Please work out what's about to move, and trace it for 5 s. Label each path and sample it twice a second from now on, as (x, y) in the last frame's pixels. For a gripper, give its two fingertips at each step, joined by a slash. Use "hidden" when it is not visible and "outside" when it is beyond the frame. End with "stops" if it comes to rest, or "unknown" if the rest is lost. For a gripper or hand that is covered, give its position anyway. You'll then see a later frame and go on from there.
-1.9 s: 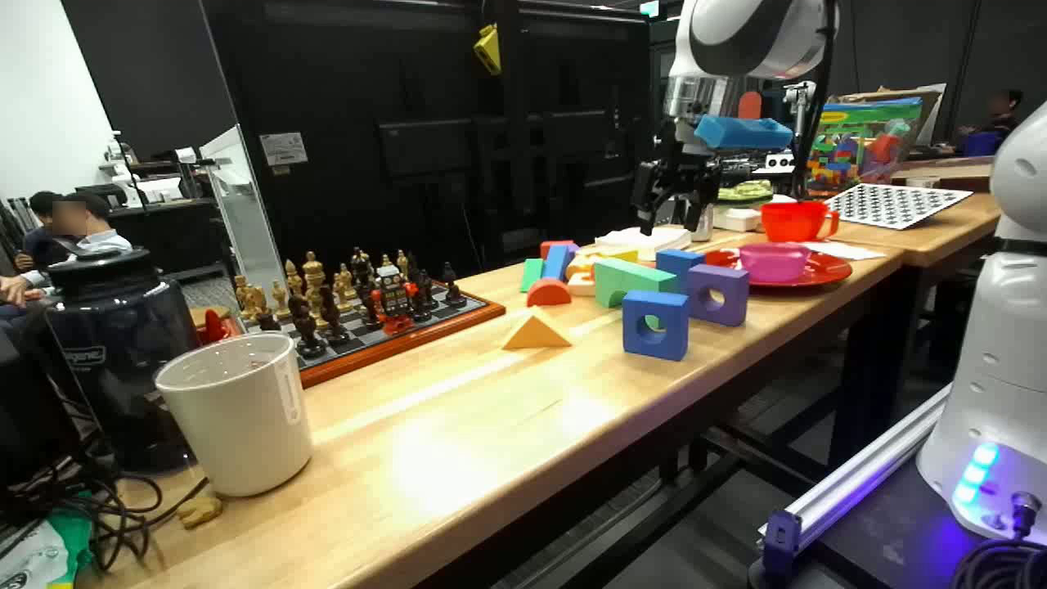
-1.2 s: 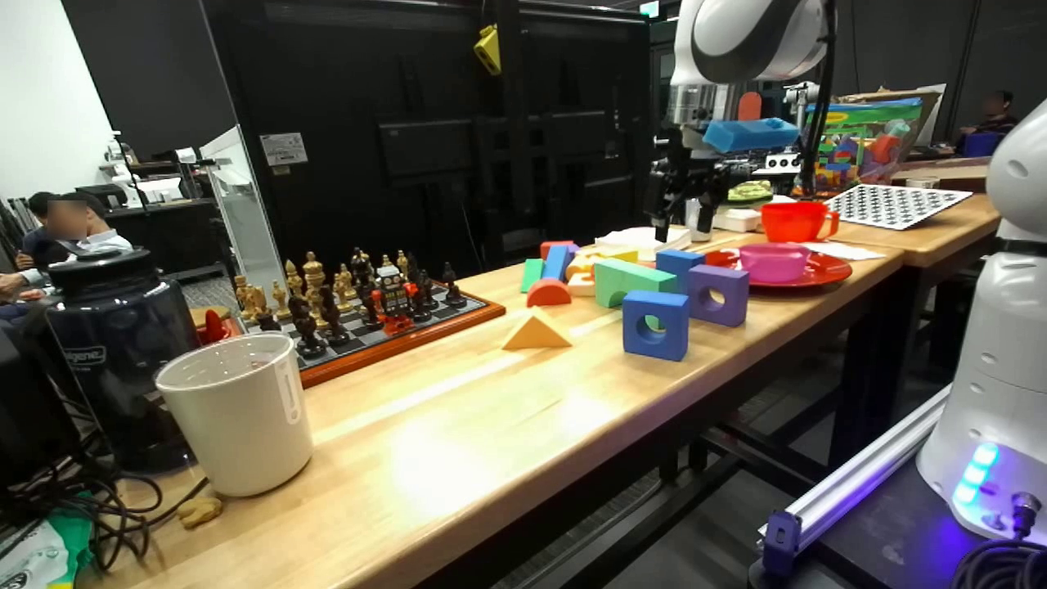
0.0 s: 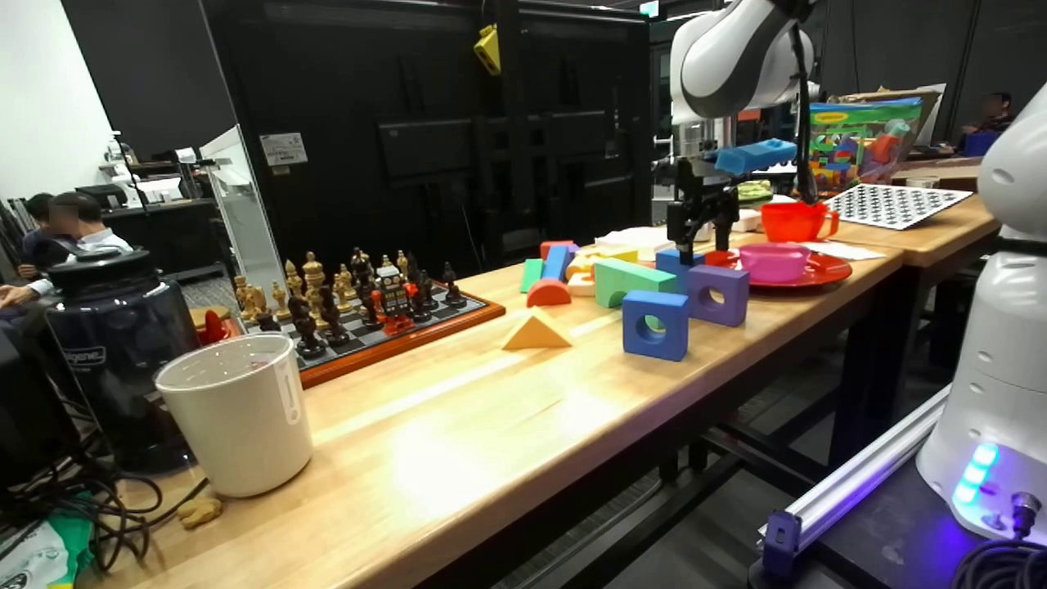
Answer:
solid blue rectangular block: (681, 273) (681, 273) (681, 273) (688, 273) (694, 272) (696, 263) (695, 249) (694, 235) (694, 221) (681, 212) (666, 208)
robot gripper: (687, 265)/(723, 250) (673, 267)/(711, 254) (664, 267)/(700, 255) (680, 279)/(702, 269) (686, 277)/(706, 269) (688, 269)/(707, 261) (687, 258)/(706, 250) (686, 246)/(704, 238) (685, 233)/(703, 226) (673, 223)/(693, 217) (657, 220)/(678, 213)

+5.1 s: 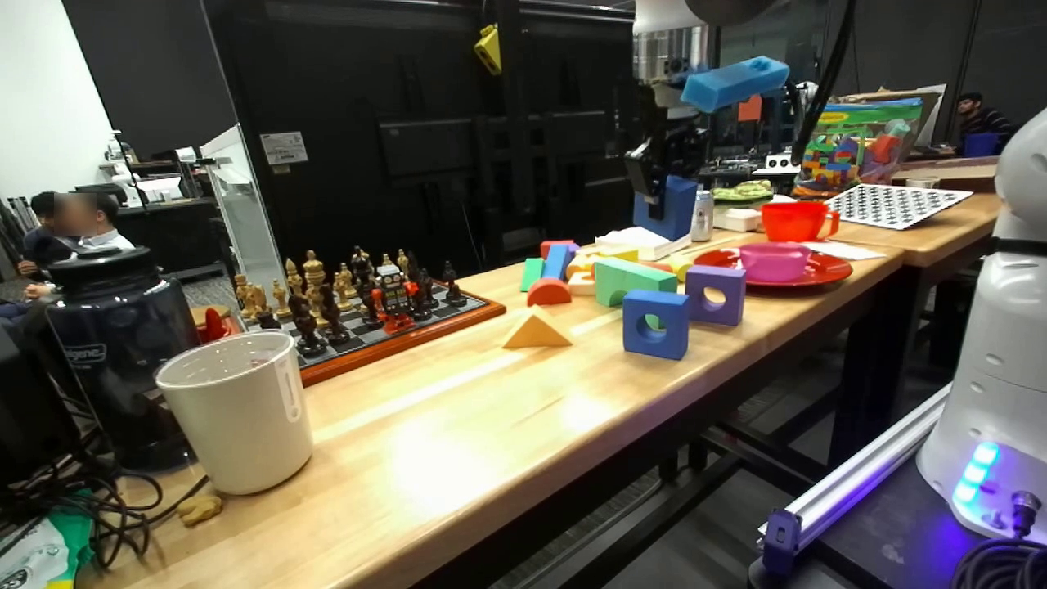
solid blue rectangular block: (664, 208) (652, 210) (640, 213) (629, 224) (625, 233) (626, 237) stops
robot gripper: (654, 219)/(676, 213) (643, 222)/(663, 215) (632, 226)/(650, 219) (621, 235)/(640, 229) (616, 242)/(637, 236) (613, 243)/(641, 235) (609, 243)/(645, 234) (617, 241)/(657, 232) (653, 237)/(688, 229) (707, 258)/(727, 239) (718, 269)/(726, 245)

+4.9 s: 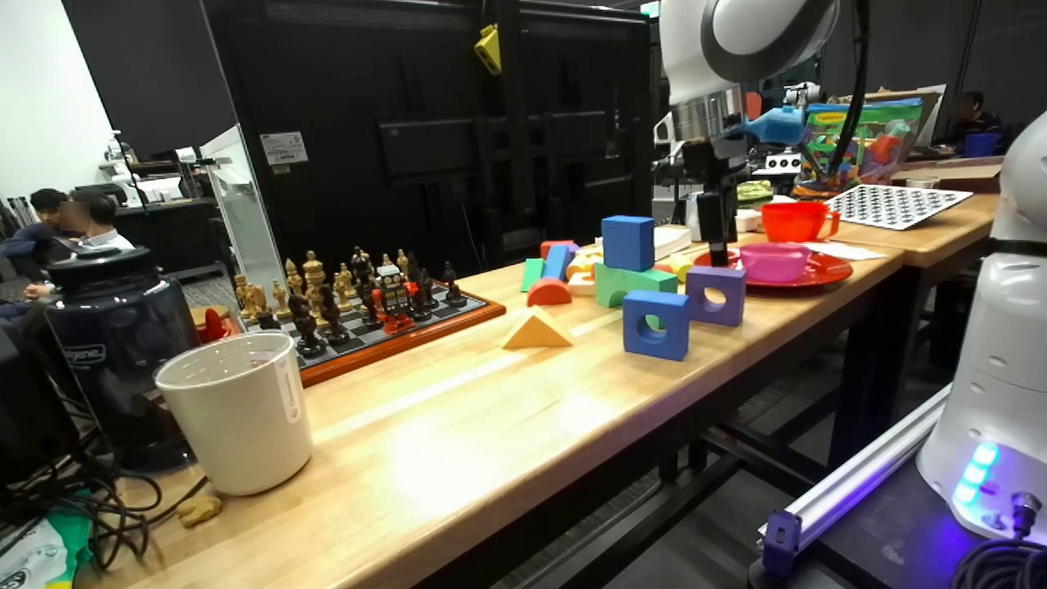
robot gripper: (720, 268)/(730, 244) (712, 271)/(717, 248) (708, 274)/(713, 253) (704, 276)/(709, 258) (696, 274)/(705, 252) (688, 272)/(702, 246) (687, 276)/(701, 253) (684, 298)/(699, 274) (687, 301)/(695, 286) (682, 298)/(690, 285) (679, 296)/(693, 279)

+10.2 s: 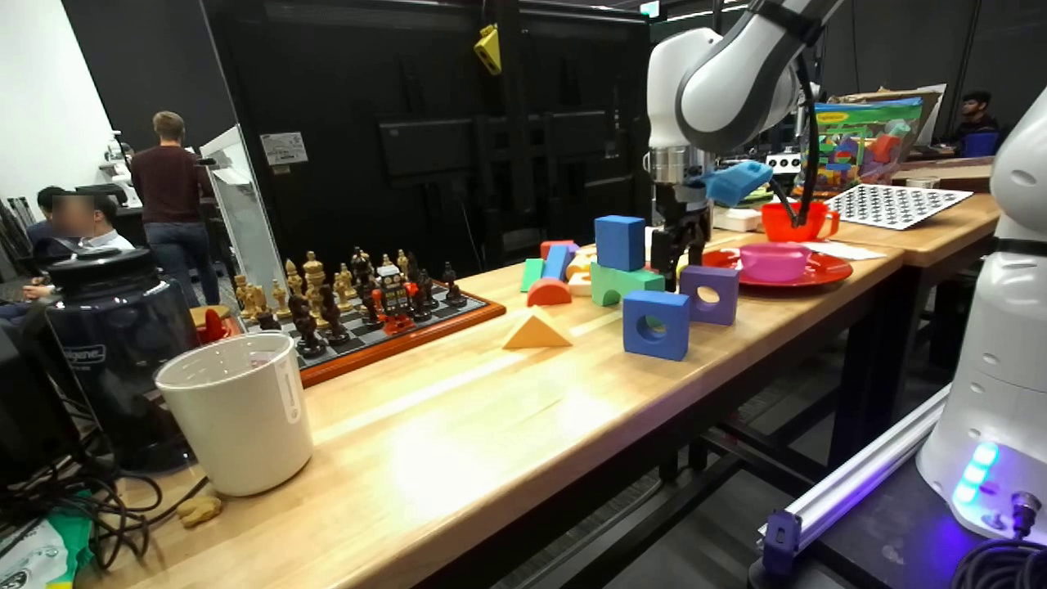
solid blue rectangular block: (620, 244) (620, 244) (620, 244) (620, 244) (620, 244) (616, 251) (604, 271) (593, 292) (586, 304) stops
robot gripper: (666, 298)/(694, 278) (671, 292)/(700, 273) (671, 283)/(700, 263) (667, 276)/(698, 257) (661, 263)/(693, 243) (649, 249)/(683, 230) (622, 244)/(657, 226) (595, 240)/(631, 223) (579, 246)/(614, 228) (578, 267)/(612, 246) (576, 288)/(610, 264)

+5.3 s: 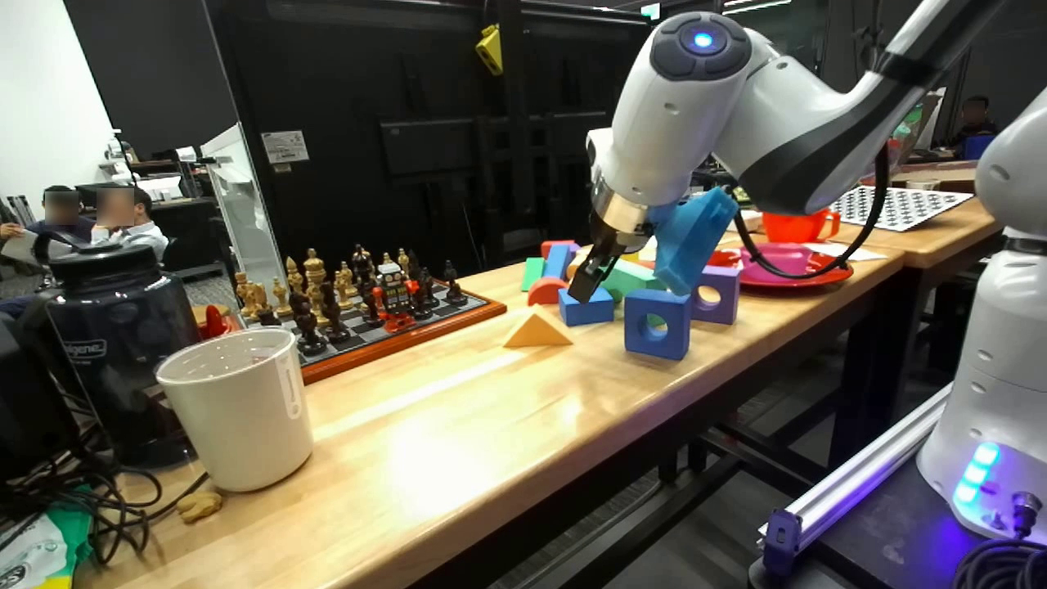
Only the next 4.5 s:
robot gripper: (576, 299)/(609, 273) (569, 316)/(602, 286) (565, 331)/(599, 296) (587, 332)/(619, 295) (644, 295)/(667, 260) (653, 297)/(672, 261) (657, 287)/(674, 256) (661, 277)/(676, 251) (656, 296)/(669, 273) (647, 307)/(661, 287)

